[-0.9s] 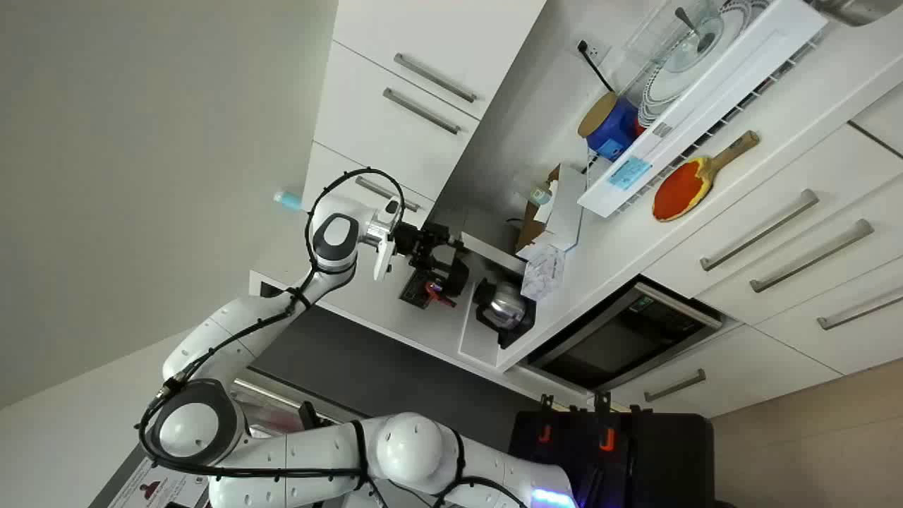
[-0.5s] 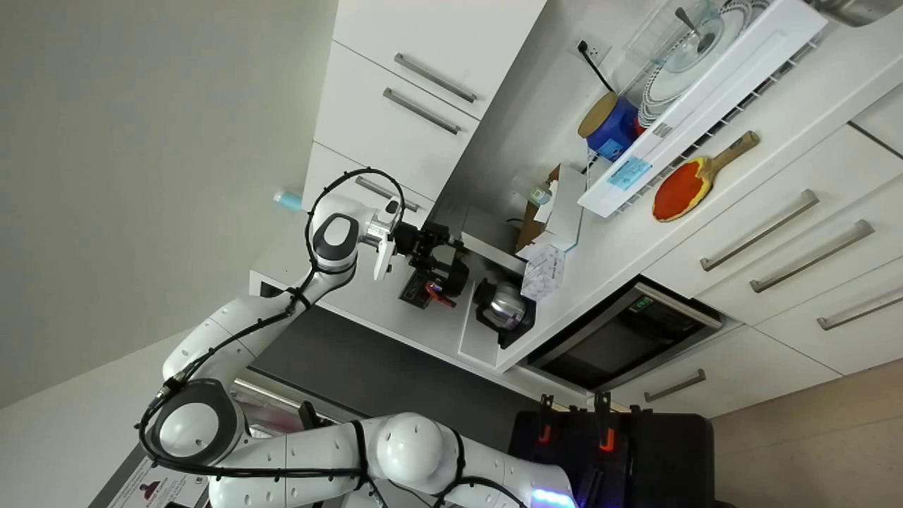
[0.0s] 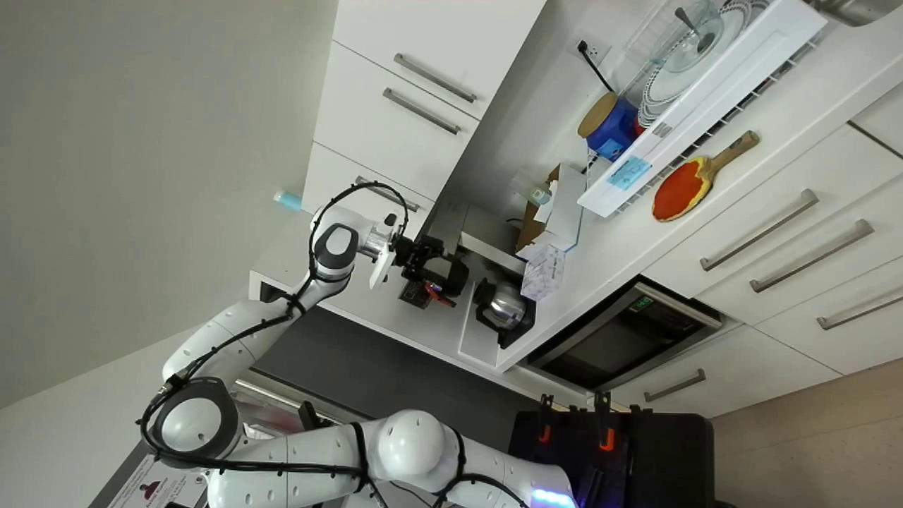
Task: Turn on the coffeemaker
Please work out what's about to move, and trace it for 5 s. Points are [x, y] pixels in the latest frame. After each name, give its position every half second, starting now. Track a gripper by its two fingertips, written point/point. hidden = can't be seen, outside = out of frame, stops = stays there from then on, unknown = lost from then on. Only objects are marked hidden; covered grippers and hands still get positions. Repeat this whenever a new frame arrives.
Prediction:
gripper: [455, 259]/[442, 280] [438, 296]/[424, 311] [434, 308]/[420, 322] [433, 307]/[421, 319] [420, 324]/[417, 327] [417, 323]/[416, 323] [419, 311]/[419, 311] [420, 310]/[420, 310] [415, 309]/[415, 309] [416, 309]/[416, 309] [420, 304]/[420, 304]

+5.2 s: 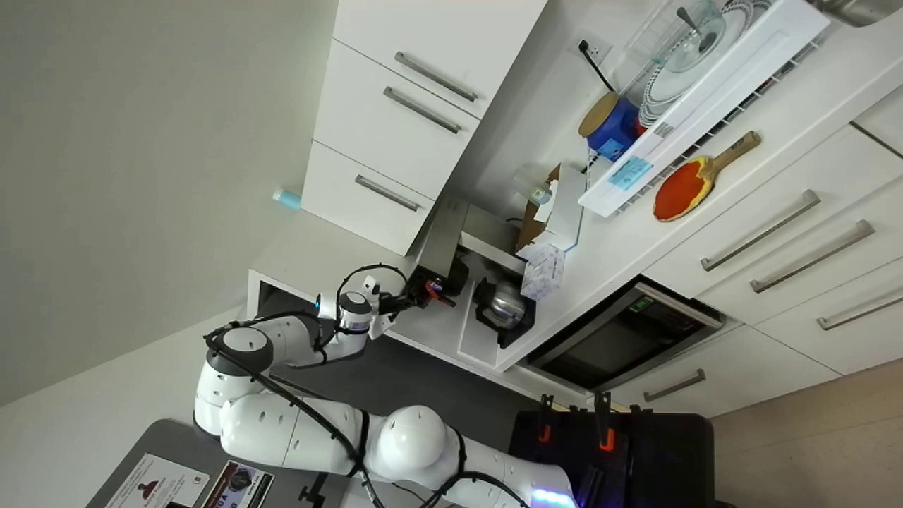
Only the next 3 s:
gripper: [422, 303]/[422, 303] [424, 302]/[423, 302] [423, 302]/[423, 302] [423, 301]/[423, 301] [421, 301]/[421, 301] [411, 322]/[411, 322] [406, 328]/[406, 328]

